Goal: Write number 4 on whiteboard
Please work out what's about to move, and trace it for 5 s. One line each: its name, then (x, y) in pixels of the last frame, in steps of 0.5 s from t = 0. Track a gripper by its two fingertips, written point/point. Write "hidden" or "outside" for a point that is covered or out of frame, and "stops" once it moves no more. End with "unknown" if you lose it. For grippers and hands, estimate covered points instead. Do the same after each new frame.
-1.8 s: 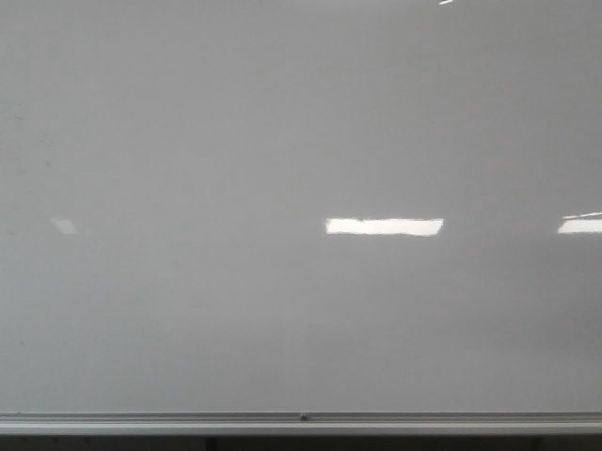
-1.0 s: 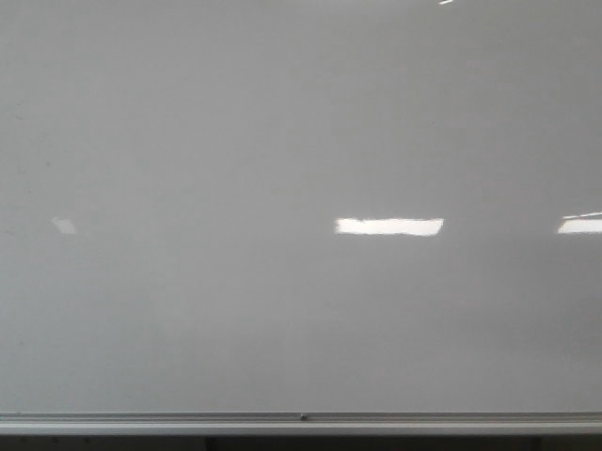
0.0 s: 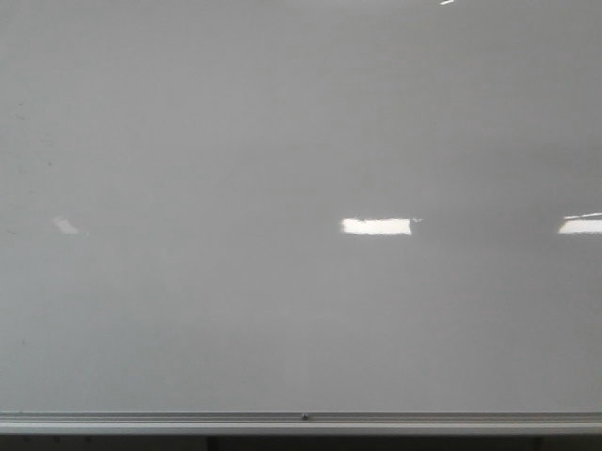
taped whiteboard marker: hidden hidden hidden hidden hidden hidden hidden (83, 150) (214, 220) (257, 220) (259, 218)
robot's left gripper: outside outside outside outside outside outside outside (32, 184)/(41, 191) (197, 263)/(194, 277) (201, 269)/(197, 284) (201, 269)/(197, 284)
robot's right gripper: outside outside outside outside outside outside outside outside outside (600, 66)/(588, 60) (329, 122)/(349, 116)

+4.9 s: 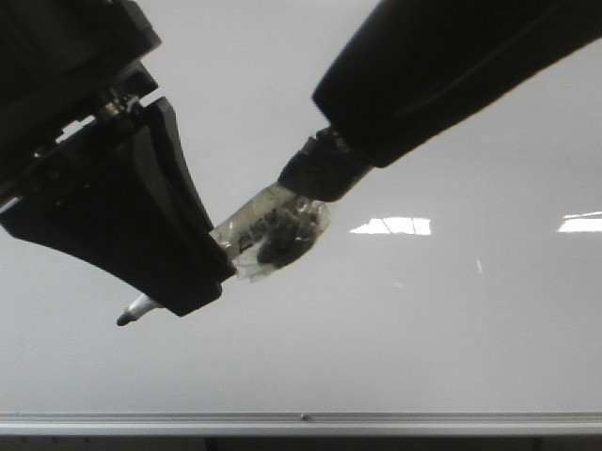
taped whiteboard marker: (257, 220) (265, 212) (272, 204) (437, 145) (499, 98) (470, 33) (441, 63) (404, 124) (458, 104) (504, 59) (477, 68)
robot's left gripper: (201, 269)/(197, 284) (201, 269)/(197, 284) (207, 259)/(201, 281) (228, 204)/(226, 281) (228, 232)/(228, 239) stops
robot's right gripper: (371, 102)/(386, 97) (306, 193)/(324, 181) (310, 186)/(318, 181) (493, 117)/(502, 116) (561, 68)/(574, 69) outside (471, 36)/(487, 39) (416, 116)/(431, 117) (462, 101)/(478, 103) (541, 24)/(557, 27) (504, 38)/(519, 40)

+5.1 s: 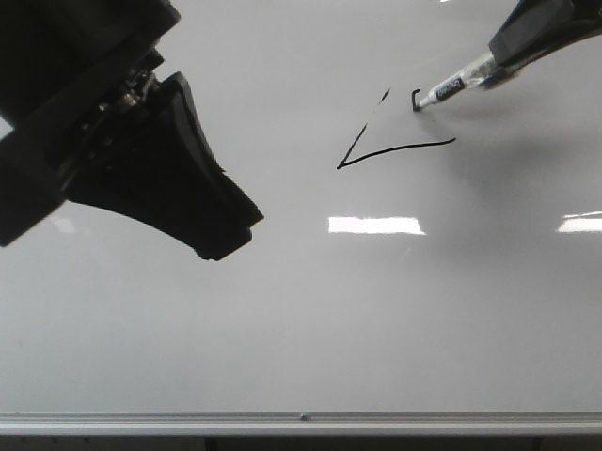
taped whiteboard marker: (475, 74) (507, 183) (422, 163) (338, 143) (266, 126) (130, 95) hidden hidden hidden hidden hidden
robot's left gripper: (229, 235)/(229, 235) (229, 235)/(229, 235) (250, 127)/(266, 178) (243, 158)/(248, 200) (242, 179)/(243, 191) (121, 156)/(124, 164) outside outside outside outside outside
robot's right gripper: (505, 49)/(520, 52) (533, 162)/(549, 164) (415, 124)/(422, 122) (333, 92)/(342, 91) (331, 76)/(340, 78) outside/(519, 2) outside stops

